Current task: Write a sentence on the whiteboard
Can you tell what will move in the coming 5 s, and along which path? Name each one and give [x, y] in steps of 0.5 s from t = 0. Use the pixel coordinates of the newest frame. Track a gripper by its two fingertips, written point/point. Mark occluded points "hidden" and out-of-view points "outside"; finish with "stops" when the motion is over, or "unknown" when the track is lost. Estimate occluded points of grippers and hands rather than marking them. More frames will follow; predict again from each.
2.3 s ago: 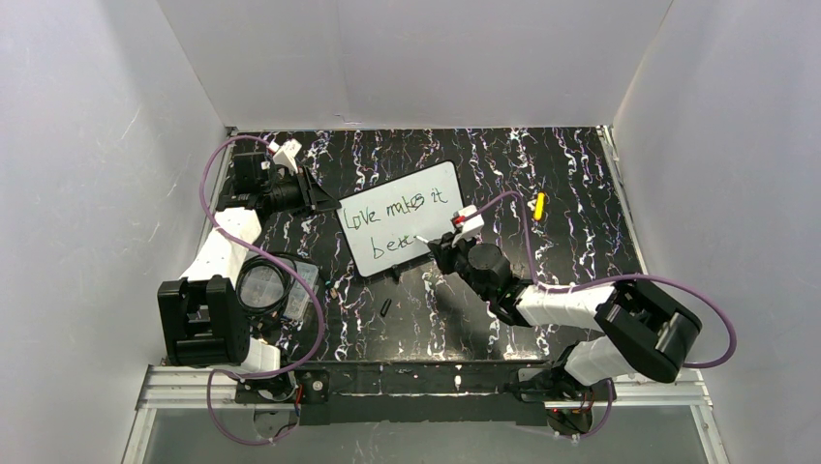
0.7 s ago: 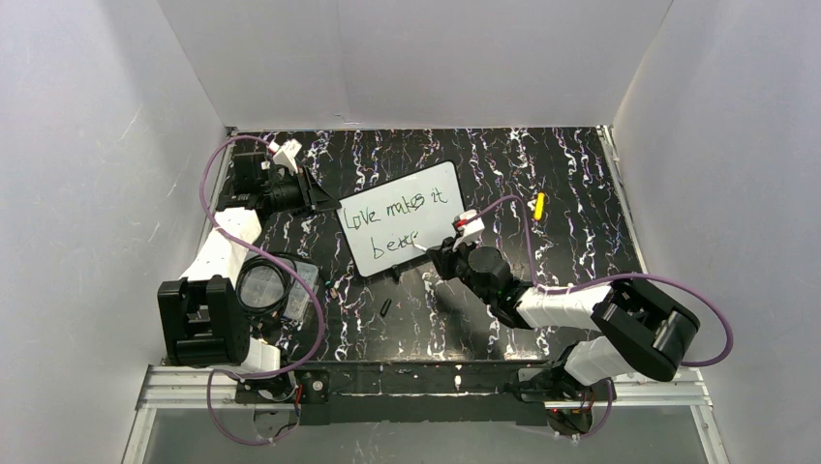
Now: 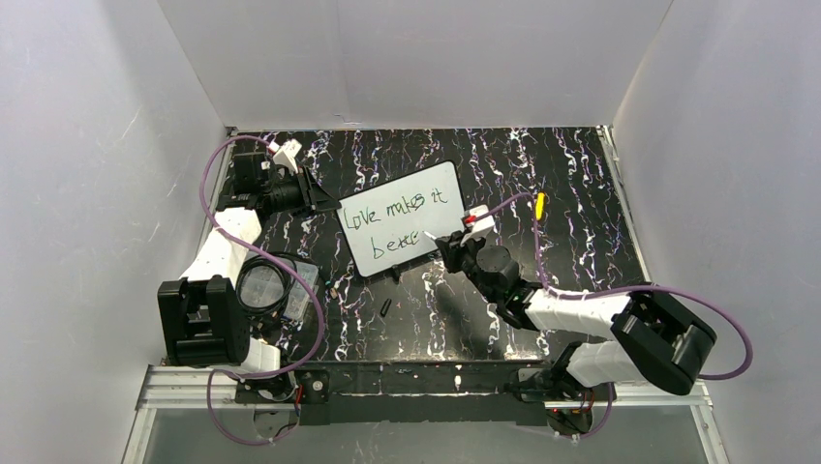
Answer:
white marker pen: [444, 246] [441, 242] [443, 245] [444, 249] [445, 247] [446, 244] [450, 245] [452, 248] [451, 246] [454, 250] [446, 270]
robot's left gripper: [337, 206]/[341, 204] [337, 206]/[341, 204] [337, 206]/[341, 204] [337, 206]/[341, 204] [337, 206]/[341, 204] [337, 206]/[341, 204] [337, 206]/[341, 204] [337, 206]/[341, 204] [337, 206]/[341, 204] [324, 211]/[347, 203] [347, 227]/[375, 243]
robot's right gripper: [438, 238]/[440, 237] [435, 234]/[438, 232] [437, 236]/[440, 235] [439, 243]/[441, 242] [439, 237]/[441, 236] [441, 235]/[443, 235] [445, 238]/[447, 237] [445, 241]/[448, 240] [445, 240]/[447, 240] [449, 242]/[451, 241] [448, 266]/[451, 265]

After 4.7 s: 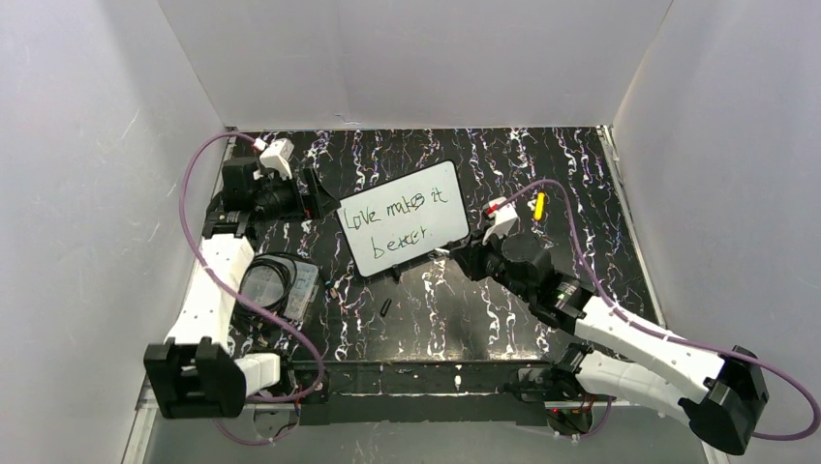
white marker pen: [458, 255] [434, 284] [427, 292] [430, 291] [432, 291] [439, 282] [453, 281] [459, 282] [459, 282] [457, 281] [449, 283]
black marker cap: [385, 306] hidden hidden hidden hidden hidden hidden hidden hidden [395, 309] [407, 312]
robot's left gripper: [312, 206]/[341, 203] [375, 268]/[395, 293] [403, 308]/[416, 337] [418, 322]/[419, 325] [425, 320]/[427, 323] [421, 315]/[432, 327] [371, 305]/[397, 313] [374, 307]/[387, 312] [379, 305]/[386, 308] [386, 309]/[389, 311] [407, 313]/[409, 315]
robot's right gripper: [452, 250]/[455, 249] [437, 284]/[440, 282] [416, 304]/[417, 303] [415, 305]/[421, 302] [423, 303]/[428, 301] [425, 287]/[426, 287] [452, 271]/[454, 271] [459, 270]/[461, 270] [460, 271]/[462, 272] [459, 271]/[461, 271] [448, 272]/[450, 272]

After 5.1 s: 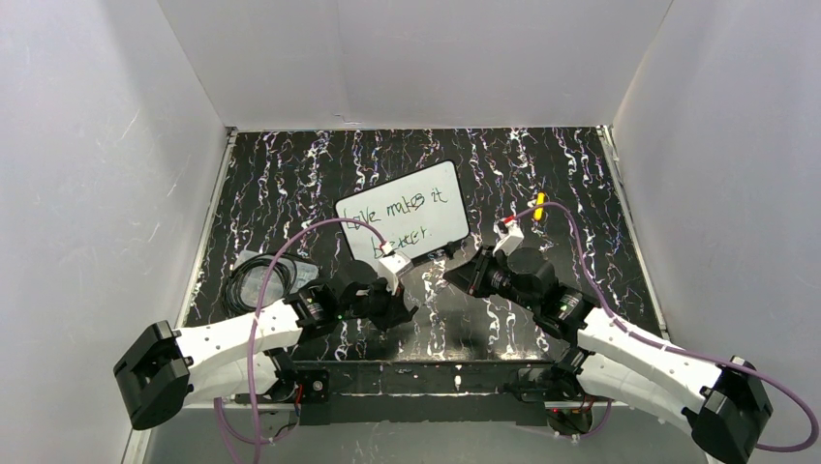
robot's right gripper: [445, 274]/[447, 274] [446, 274]/[448, 274] [445, 276]/[446, 276] [442, 275]/[444, 276] [441, 280]/[442, 280] [439, 280]/[441, 280] [438, 279]/[440, 280] [439, 280]/[440, 280] [437, 280]/[439, 280] [431, 286]/[433, 286] [431, 285]/[433, 285]

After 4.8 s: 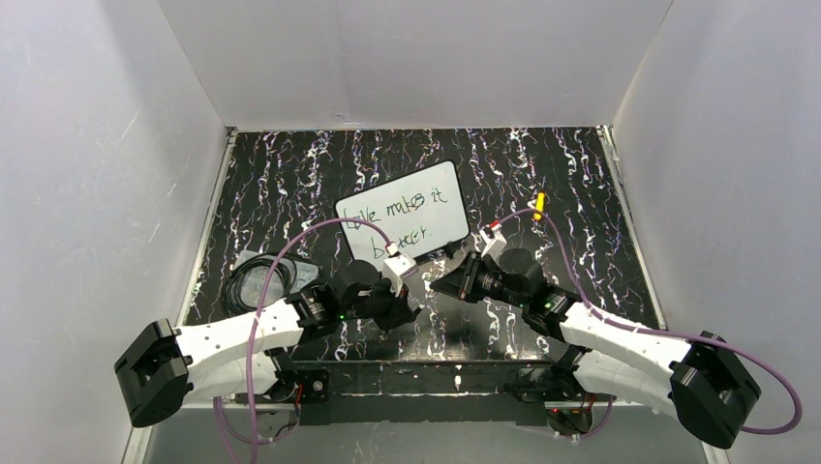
white marker pen: [435, 292] [436, 292] [438, 293] [438, 295] [435, 294] [433, 293] [434, 296] [453, 318] [468, 284] stops
black marker cap: [414, 313] [417, 311] [419, 311] [418, 312] [417, 313] [416, 312] [417, 314] [438, 332] [454, 299] stops
robot's left gripper: [413, 312]/[415, 314] [415, 311]/[417, 313] [418, 311]/[420, 313] [418, 310]/[420, 313] [418, 311]/[420, 313] [416, 311]/[417, 313] [425, 299]/[427, 301] [419, 261]/[433, 278] [356, 239]/[391, 249] [286, 228]/[328, 223] [240, 241]/[286, 228]
robot's right gripper: [431, 285]/[433, 286] [433, 285]/[435, 285] [436, 286]/[438, 287] [436, 286]/[438, 287] [434, 287]/[436, 288] [431, 288]/[432, 288] [428, 298]/[429, 298] [453, 307]/[455, 308] [466, 267]/[482, 272] [494, 244]/[531, 250] [528, 227]/[570, 231]

